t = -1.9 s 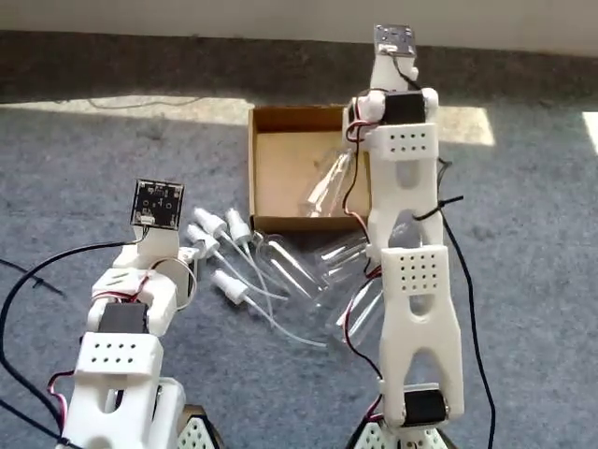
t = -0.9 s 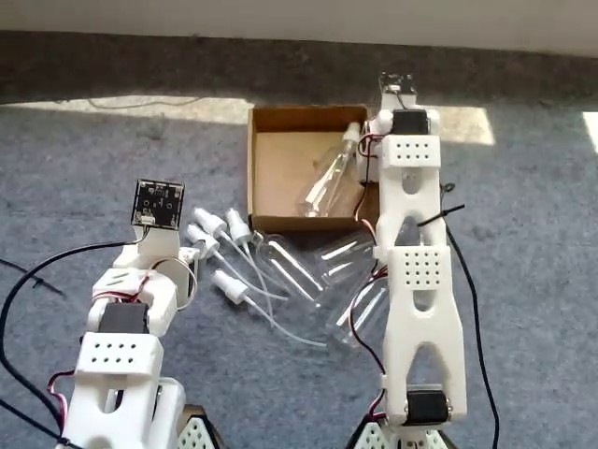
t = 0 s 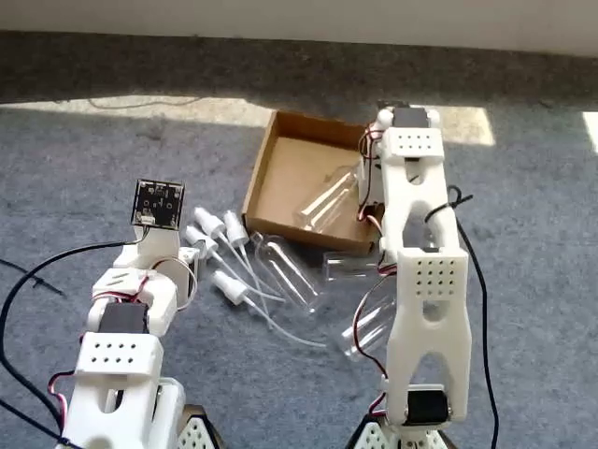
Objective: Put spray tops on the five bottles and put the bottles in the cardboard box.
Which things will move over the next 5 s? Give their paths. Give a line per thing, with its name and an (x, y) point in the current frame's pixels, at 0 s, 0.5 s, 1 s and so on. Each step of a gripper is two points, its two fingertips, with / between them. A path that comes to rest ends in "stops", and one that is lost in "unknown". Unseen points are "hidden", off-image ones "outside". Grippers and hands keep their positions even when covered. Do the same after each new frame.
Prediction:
clear bottle with spray top: (335, 192) (335, 191) (322, 183) (329, 193) (330, 195) (330, 195) (332, 192) (345, 179) (357, 166) (395, 148) (438, 129)
right gripper: (370, 211)/(400, 211) (370, 210)/(404, 211) (372, 206)/(407, 210) (366, 159)/(407, 167) (354, 156)/(394, 171) (342, 164)/(377, 185) (334, 168)/(366, 194) (343, 158)/(375, 181) (353, 147)/(383, 169) (390, 124)/(423, 145) (434, 98)/(471, 117)

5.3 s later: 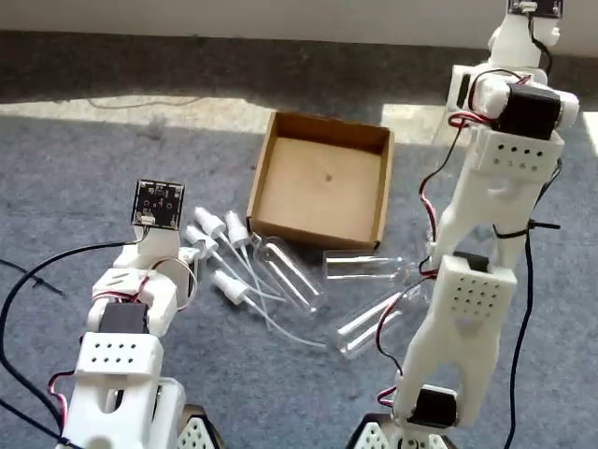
clear bottle with spray top: (464, 117) (527, 105) (536, 168) (506, 171) (467, 175) (418, 117) (370, 119) (373, 120) (373, 125) stops
right gripper: (460, 82)/(500, 101) (529, 65)/(591, 83) (512, 137)/(576, 153) (487, 140)/(541, 153) (459, 143)/(509, 158) (402, 91)/(449, 93) (354, 103)/(393, 98) (359, 97)/(397, 95) (360, 102)/(397, 100) (358, 107)/(396, 103) (360, 106)/(400, 100)

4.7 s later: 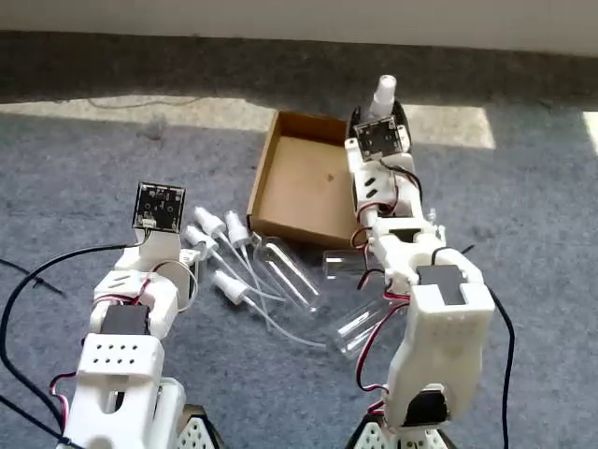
right gripper: (358, 107)/(397, 101) (362, 106)/(403, 99) (362, 105)/(406, 98) (362, 104)/(409, 96) (363, 102)/(415, 96) (365, 91)/(431, 96) (376, 62)/(454, 74) (393, 21)/(481, 37) (407, 153)/(478, 161) (424, 267)/(477, 273) (453, 270)/(501, 282)

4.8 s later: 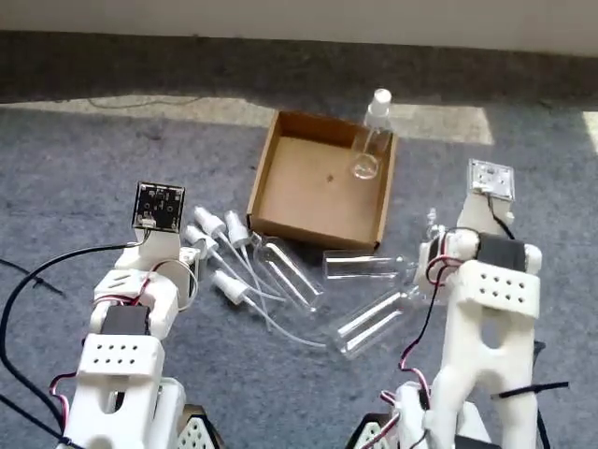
clear plastic bottle: (436, 258) (436, 258) (436, 258) (444, 260) (453, 263) (463, 266) (480, 274) (498, 266) (516, 240) (514, 224) (495, 262)
right gripper: (437, 281)/(486, 292) (478, 253)/(525, 268) (451, 250)/(499, 266) (445, 251)/(491, 267) (447, 251)/(491, 267) (449, 251)/(491, 267) (467, 257)/(505, 273) (485, 241)/(523, 259) (499, 214)/(538, 231) (492, 210)/(534, 224) (474, 252)/(516, 263)

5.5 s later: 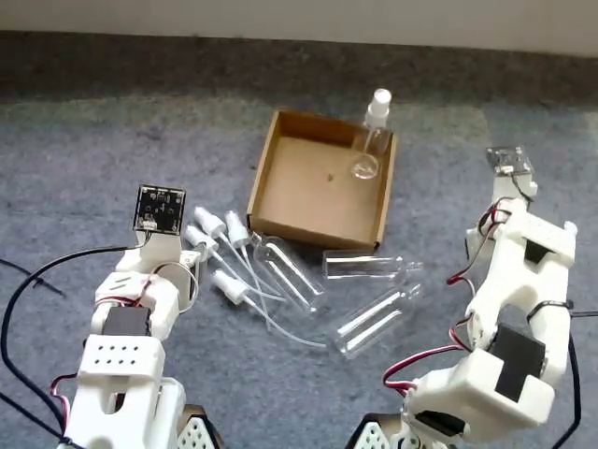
clear plastic bottle: (495, 265) (495, 265) (494, 266) (494, 267) (496, 254) (495, 224) (448, 254) stops
left gripper: (162, 276)/(180, 278) (162, 276)/(180, 278) (162, 276)/(180, 278) (162, 276)/(180, 278) (162, 276)/(180, 278) (140, 245)/(159, 245) (142, 256)/(161, 249) (156, 265)/(179, 256) (171, 274)/(198, 263) (185, 283)/(217, 270) (198, 287)/(224, 275)
right gripper: (475, 257)/(517, 268) (477, 251)/(517, 264) (474, 254)/(514, 267) (471, 258)/(511, 270) (472, 243)/(513, 255) (472, 213)/(519, 220) (427, 253)/(472, 248) stops

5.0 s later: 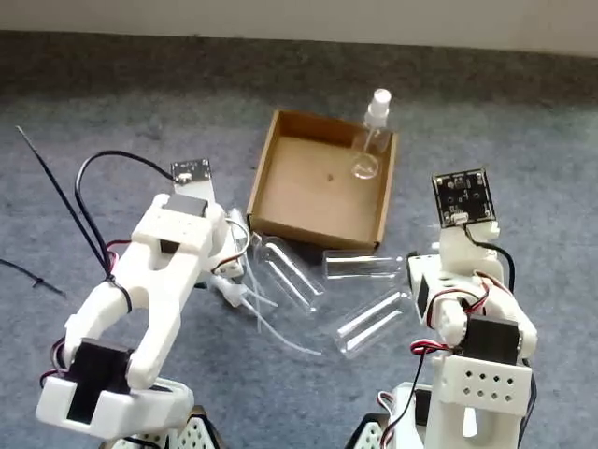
clear plastic bottle: (449, 258) (449, 258) (449, 258) (449, 258) (372, 210) (326, 247) (321, 256) stops
white spray top: (254, 313) (243, 330) (171, 283) hidden (82, 178) (154, 154) (250, 147) (266, 145) (263, 145) (284, 161) (318, 215)
white spray top: (221, 267) (211, 278) (192, 266) stops
left gripper: (198, 287)/(224, 275) (199, 297)/(217, 289) (155, 243)/(172, 239) (100, 220)/(117, 220) (58, 112)/(90, 109) (107, 94)/(146, 93) (220, 76)/(253, 82) (238, 72)/(271, 80) (233, 71)/(267, 79) (264, 92)/(298, 97) (310, 169)/(337, 180)
right gripper: (427, 255)/(472, 251) (427, 255)/(472, 251) (427, 255)/(472, 251) (427, 255)/(472, 251) (338, 198)/(383, 185) (292, 231)/(326, 210) (285, 242)/(318, 218) stops

